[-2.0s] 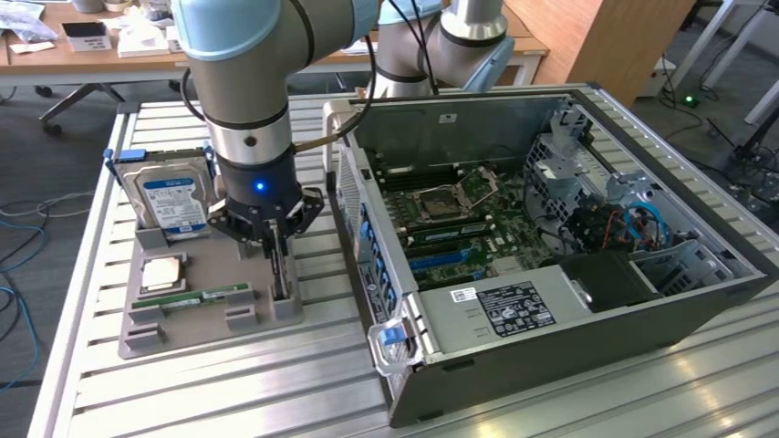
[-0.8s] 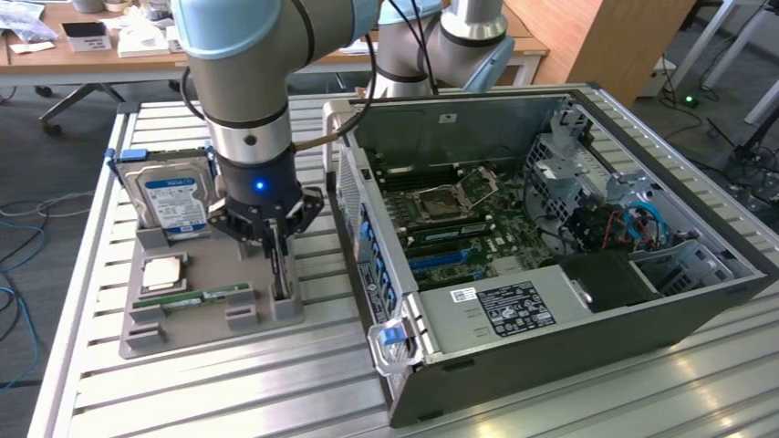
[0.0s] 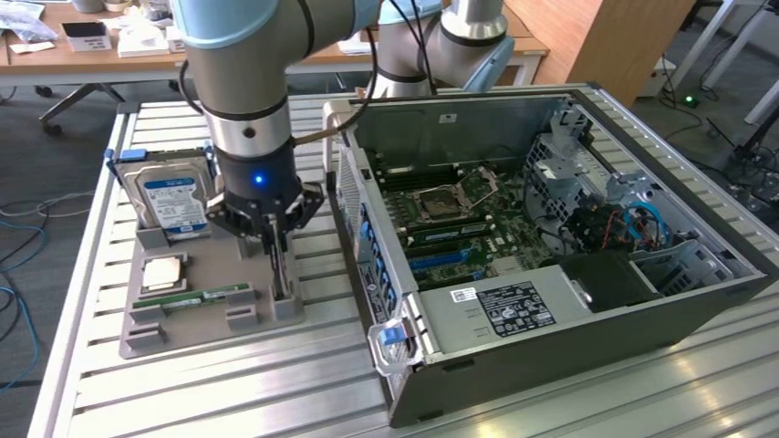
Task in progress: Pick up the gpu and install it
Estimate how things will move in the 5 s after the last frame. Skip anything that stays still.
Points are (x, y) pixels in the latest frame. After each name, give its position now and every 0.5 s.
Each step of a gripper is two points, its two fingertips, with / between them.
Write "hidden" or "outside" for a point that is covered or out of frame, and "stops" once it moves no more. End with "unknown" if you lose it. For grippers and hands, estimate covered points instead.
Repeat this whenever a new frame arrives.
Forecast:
graphics card: (276, 254) (275, 250) (274, 246) (273, 242) (271, 232) (270, 222) (269, 212) (268, 202) (267, 192) (266, 184) (264, 178)
gripper: (282, 247)/(269, 249) (282, 245)/(269, 247) (281, 241)/(268, 243) (280, 234)/(267, 236) (279, 225)/(265, 227) (278, 215)/(264, 217) (276, 204)/(262, 206) (275, 196)/(260, 198) (274, 187)/(259, 189) (273, 180)/(258, 182) (272, 175)/(257, 177)

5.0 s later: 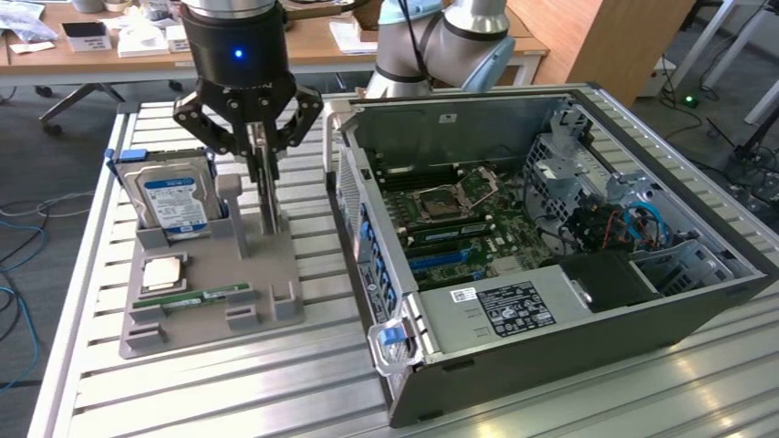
graphics card: (264, 178) (264, 175) (264, 169) (263, 163) (262, 156) (261, 150) (260, 145) (260, 142) (264, 142) (267, 141) (275, 141)
gripper: (272, 175)/(257, 177) (272, 171)/(256, 173) (271, 166)/(255, 168) (270, 160)/(254, 162) (270, 154)/(253, 156) (269, 148)/(252, 150) (268, 142)/(251, 143) (268, 141)/(251, 143) (269, 141)/(253, 142) (275, 140)/(258, 142) (282, 140)/(266, 141)

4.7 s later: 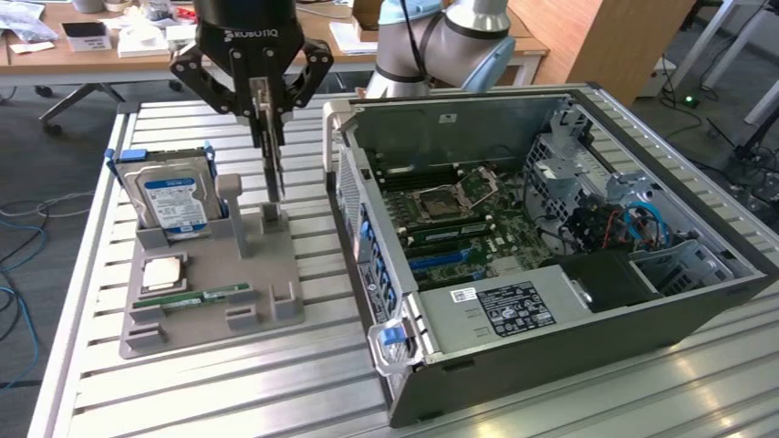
graphics card: (269, 141) (278, 140) (288, 139) (297, 138) (308, 137) (319, 136) (328, 136) (338, 135) (350, 134) (360, 133) (371, 131)
gripper: (278, 140)/(261, 142) (286, 139)/(269, 141) (295, 139)/(279, 140) (304, 138)/(288, 139) (314, 137)/(299, 138) (324, 136)/(309, 137) (333, 135)/(318, 136) (342, 134)/(327, 135) (352, 132)/(337, 134) (362, 131)/(347, 133) (372, 130)/(358, 131)

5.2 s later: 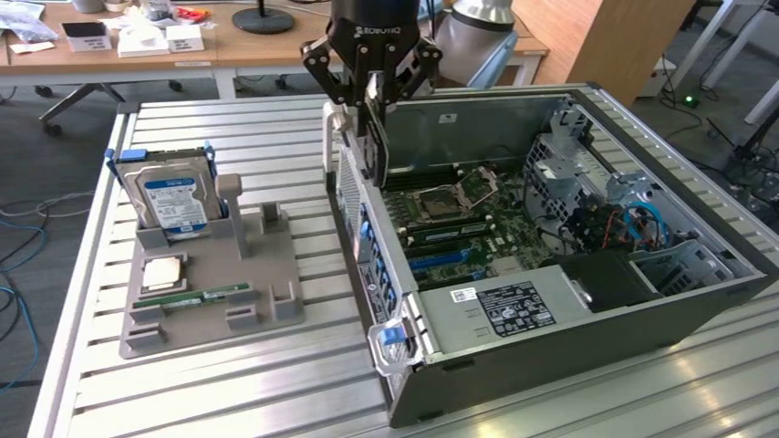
graphics card: (375, 130) (386, 129) (398, 128) (409, 126) (421, 125) (433, 124) (445, 123) (458, 122) (466, 120) (477, 118) (487, 116)
gripper: (376, 130)/(362, 131) (387, 128)/(372, 129) (398, 127)/(384, 128) (409, 125)/(395, 126) (419, 124)/(406, 125) (431, 122)/(418, 123) (444, 120)/(431, 122) (456, 119)/(443, 120) (467, 117)/(454, 119) (476, 116)/(464, 117) (487, 115)/(475, 116)

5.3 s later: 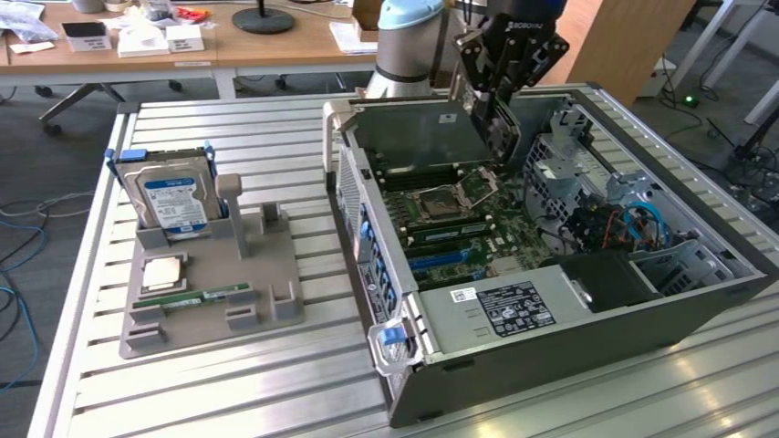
graphics card: (493, 116) (503, 114) (514, 113) (525, 112) (533, 111) (536, 111) (538, 111) (541, 111) (543, 111) stops
gripper: (494, 114)/(482, 115) (506, 112)/(494, 113) (518, 111)/(506, 112) (529, 110)/(518, 111) (538, 109)/(527, 110) (538, 108)/(527, 109) (544, 108)/(533, 109) (547, 108)/(536, 108) (548, 108)/(537, 109) (550, 110)/(539, 111) (552, 112)/(541, 113)

